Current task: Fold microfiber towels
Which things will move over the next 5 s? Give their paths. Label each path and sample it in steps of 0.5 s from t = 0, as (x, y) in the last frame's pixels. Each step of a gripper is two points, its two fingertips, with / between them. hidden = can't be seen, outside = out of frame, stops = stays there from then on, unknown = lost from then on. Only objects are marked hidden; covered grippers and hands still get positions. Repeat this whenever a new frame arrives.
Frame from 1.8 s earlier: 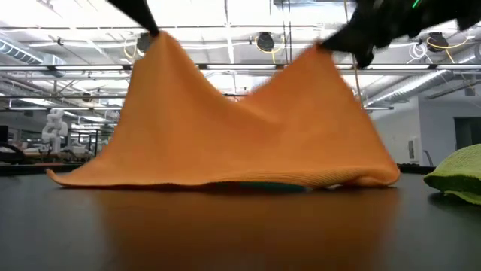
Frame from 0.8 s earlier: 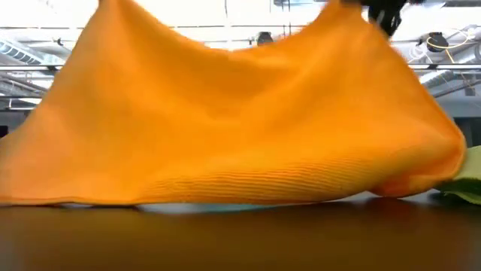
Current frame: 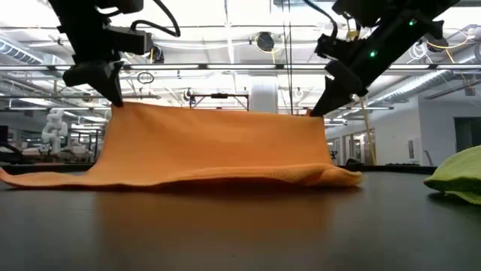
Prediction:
orange microfiber towel: (214, 151) (225, 157) (228, 152) (229, 156) (229, 164) (229, 173) (229, 176) (229, 176) (229, 176) (231, 174) (235, 169)
left gripper: (119, 107)/(123, 105) (141, 110)/(144, 108) (136, 95)/(140, 92) (126, 97)/(131, 93) (113, 109)/(119, 105) (100, 122)/(107, 117) (115, 126)/(122, 122) (149, 126)/(154, 121) (183, 126)/(187, 121) (193, 115)/(197, 110) (209, 97)/(212, 91)
right gripper: (311, 117)/(310, 114) (315, 111)/(313, 108) (325, 98)/(323, 94) (341, 98)/(338, 93) (360, 106)/(357, 100) (380, 114)/(376, 108) (379, 129)/(375, 122) (364, 147)/(361, 142) (349, 166)/(346, 162) (349, 152)/(344, 151) (332, 127)/(328, 124)

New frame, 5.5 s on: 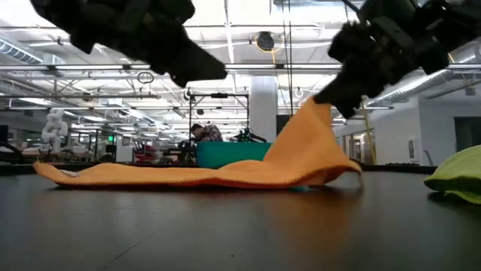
orange microfiber towel: (239, 164) (230, 163) (228, 164) (228, 164) (228, 164) (228, 163) (226, 158) (222, 138) (217, 117) (213, 99) (217, 107)
left gripper: (224, 78)/(227, 72) (277, 91)/(283, 77) (292, 105)/(300, 97) (292, 113)/(297, 107) (291, 111)/(297, 106) (290, 108)/(298, 102) (284, 101)/(288, 96) (266, 63)/(270, 59) (248, 24)/(252, 22) (238, 3)/(241, 1) outside
right gripper: (315, 102)/(313, 97) (296, 99)/(294, 94) (297, 104)/(296, 98) (297, 105)/(296, 99) (296, 105)/(295, 99) (296, 102)/(295, 97) (294, 96)/(291, 92) (282, 87)/(279, 92) (270, 78)/(266, 91) (265, 48)/(260, 71) (273, 8)/(260, 33)

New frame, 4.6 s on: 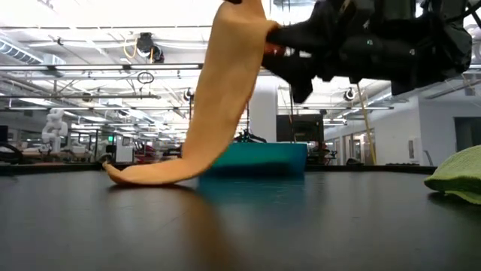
orange microfiber towel: (212, 96) (218, 109) (207, 105) (209, 101) (210, 94) (208, 75) (167, 76) (129, 85) (116, 97) (111, 98) (111, 102)
right gripper: (266, 36)/(261, 60) (275, 1)/(260, 26) (262, 25)/(255, 49) (260, 22)/(257, 44) (263, 17)/(263, 34) (284, 3)/(282, 6) outside outside (248, 0)/(249, 0) (210, 0)/(214, 0) (222, 0)/(223, 3)

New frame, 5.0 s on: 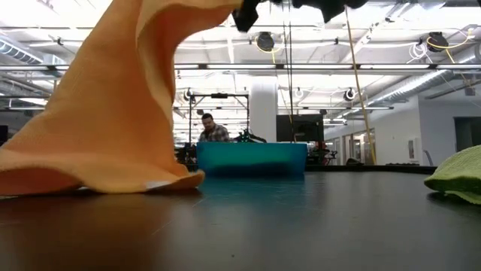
orange microfiber towel: (111, 102) (113, 102) (117, 104) (118, 104) (144, 97) (206, 81) (193, 87) (213, 99) (229, 115) (229, 90) (163, 43)
right gripper: (222, 0)/(223, 3) (228, 0)/(224, 8) (244, 0)/(219, 33) (234, 5)/(227, 22) (228, 8)/(232, 15) outside outside (283, 0)/(285, 0) (274, 12)/(277, 12) outside outside

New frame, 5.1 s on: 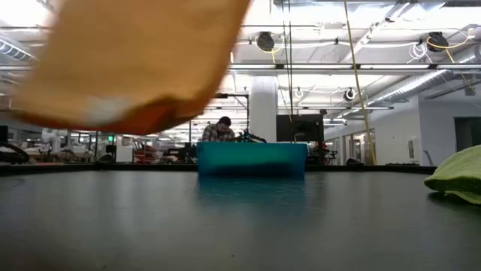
orange microfiber towel: (143, 34) (192, 115) (212, 142) (221, 142) (228, 143) (216, 145) (210, 148) (204, 154) (202, 157) (192, 166) (192, 166)
left gripper: outside outside (214, 65)/(217, 60) (214, 76)/(218, 71) (212, 87)/(216, 82) (184, 100)/(187, 96) (170, 114)/(173, 109) (161, 135)/(164, 129) (152, 143)/(155, 137) (158, 130)/(162, 125) (179, 92)/(182, 87)
right gripper: outside (285, 12)/(288, 12) (281, 72)/(284, 73) (274, 65)/(278, 67) (267, 60)/(271, 62) (250, 82)/(254, 85) (246, 89)/(250, 92) (236, 113)/(240, 116) (239, 106)/(244, 110) (239, 115)/(244, 122) (231, 123)/(234, 132)

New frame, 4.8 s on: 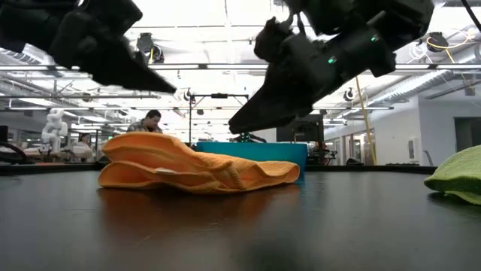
orange microfiber towel: (192, 166) (192, 166) (192, 166) (192, 166) (192, 166) (192, 166) (192, 166) (192, 166) (207, 153) (219, 128) (218, 125)
left gripper: (174, 93)/(177, 89) (187, 89)/(190, 83) (197, 91)/(200, 84) (199, 97)/(203, 91) (196, 107)/(198, 98) (198, 121)/(202, 110) (197, 126)/(200, 113) (195, 129)/(197, 117) (196, 114)/(198, 101) (189, 97)/(195, 86) (185, 122)/(183, 115)
right gripper: (228, 123)/(231, 132) (235, 123)/(239, 132) (239, 124)/(242, 133) (241, 130)/(244, 139) (250, 146)/(255, 157) (231, 131)/(236, 150) (211, 149)/(226, 158) (206, 155)/(216, 160) (211, 126)/(216, 129) (217, 81)/(221, 82) (217, 76)/(221, 77)

